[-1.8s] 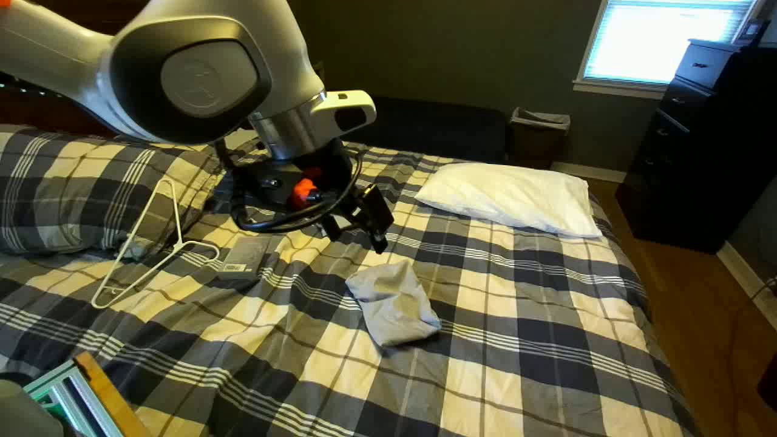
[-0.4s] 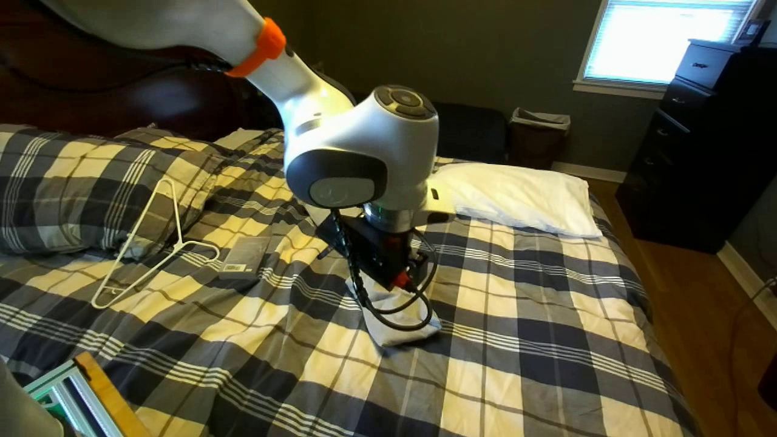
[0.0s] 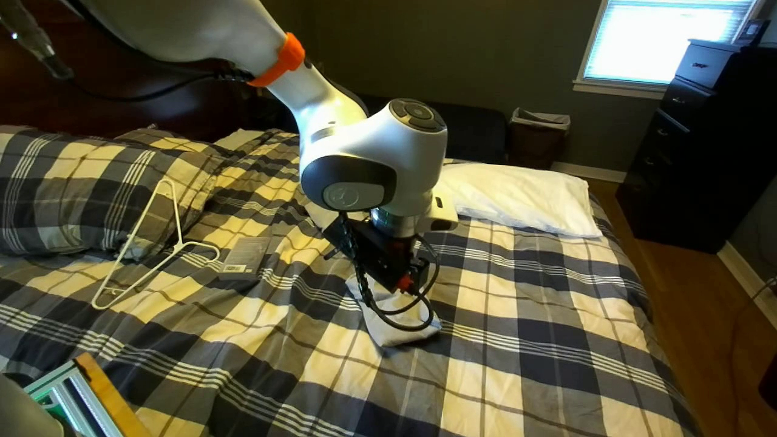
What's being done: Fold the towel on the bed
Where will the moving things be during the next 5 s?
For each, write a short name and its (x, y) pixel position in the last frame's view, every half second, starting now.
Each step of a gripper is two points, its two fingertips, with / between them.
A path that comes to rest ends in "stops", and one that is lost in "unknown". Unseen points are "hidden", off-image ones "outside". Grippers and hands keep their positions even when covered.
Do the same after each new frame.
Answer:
gripper: (403, 289)/(369, 263) (397, 311)/(371, 279) (405, 342)/(387, 306) (412, 355)/(396, 319) (413, 354)/(397, 319) (414, 359)/(399, 327) (408, 342)/(395, 319) (404, 333)/(401, 328) (412, 338)/(411, 336) (406, 332)/(404, 330) (385, 312)/(384, 310)

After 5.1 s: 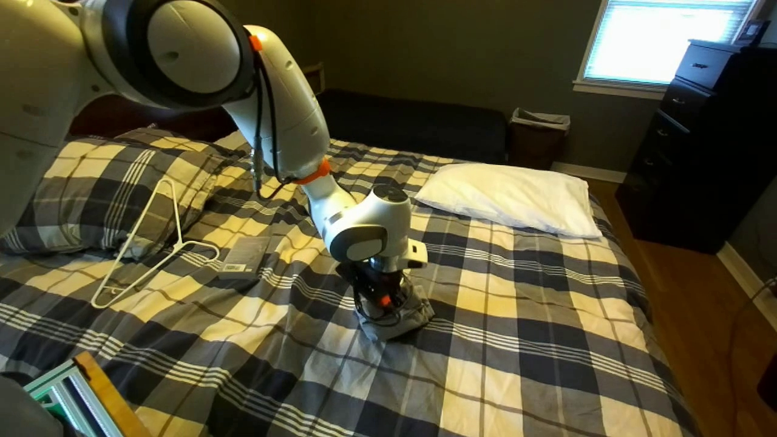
gripper: (386, 312)/(383, 309) (403, 310)/(386, 300) (392, 301)/(369, 283) (388, 315)/(368, 292) (389, 322)/(370, 298) (385, 309)/(361, 287) (365, 320)/(338, 294) (366, 321)/(337, 300) (381, 321)/(347, 305) (407, 296)/(373, 287) (418, 329)/(387, 316)

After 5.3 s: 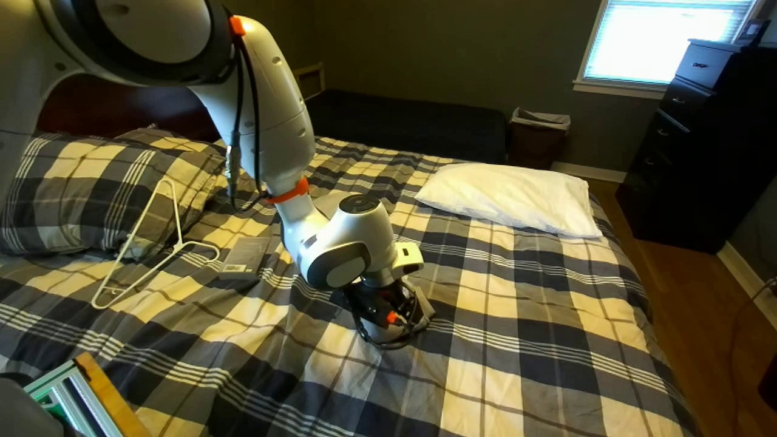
gripper: (411, 325)/(381, 312) (399, 325)/(370, 309) (402, 333)/(375, 316) (400, 335)/(374, 318) (402, 321)/(372, 304) (405, 299)/(374, 285) (408, 297)/(379, 281) (403, 299)/(376, 282) (413, 306)/(387, 290) (404, 303)/(378, 286) (397, 307)/(367, 290)

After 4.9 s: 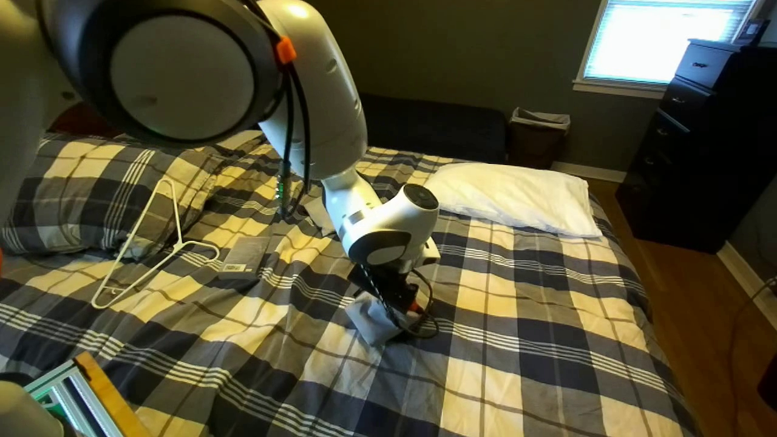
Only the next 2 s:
gripper: (395, 308)/(366, 291) (399, 289)/(367, 274) (390, 316)/(360, 294) (394, 313)/(365, 292) (397, 304)/(369, 285)

